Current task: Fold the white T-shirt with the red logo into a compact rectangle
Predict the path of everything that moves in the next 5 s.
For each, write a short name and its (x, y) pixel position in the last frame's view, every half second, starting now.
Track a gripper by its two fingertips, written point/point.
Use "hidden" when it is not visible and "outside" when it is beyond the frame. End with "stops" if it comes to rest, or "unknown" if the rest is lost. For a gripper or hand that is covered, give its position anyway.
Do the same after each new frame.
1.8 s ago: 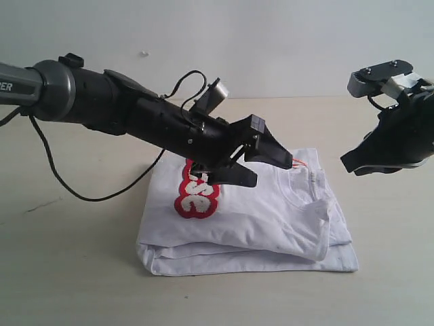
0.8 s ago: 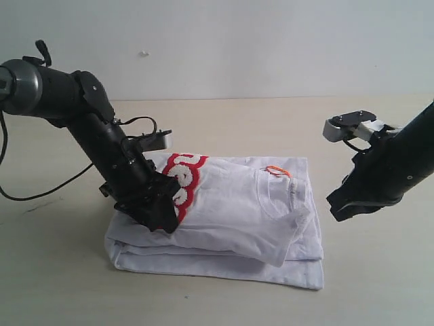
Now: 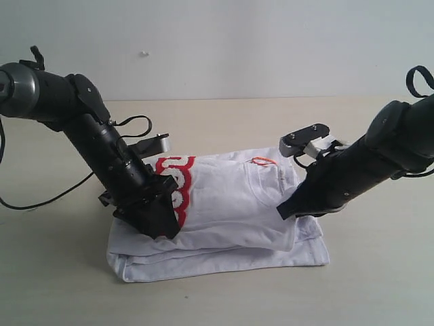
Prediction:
robot's left gripper: (157, 237)/(177, 236) (137, 182)/(157, 178) (91, 108)/(97, 107) (1, 92)/(2, 92) outside outside outside outside outside outside outside
robot's right gripper: (298, 215)/(298, 215) (301, 174)/(301, 174) (349, 90)/(349, 90) (431, 85)/(432, 85) outside outside stops

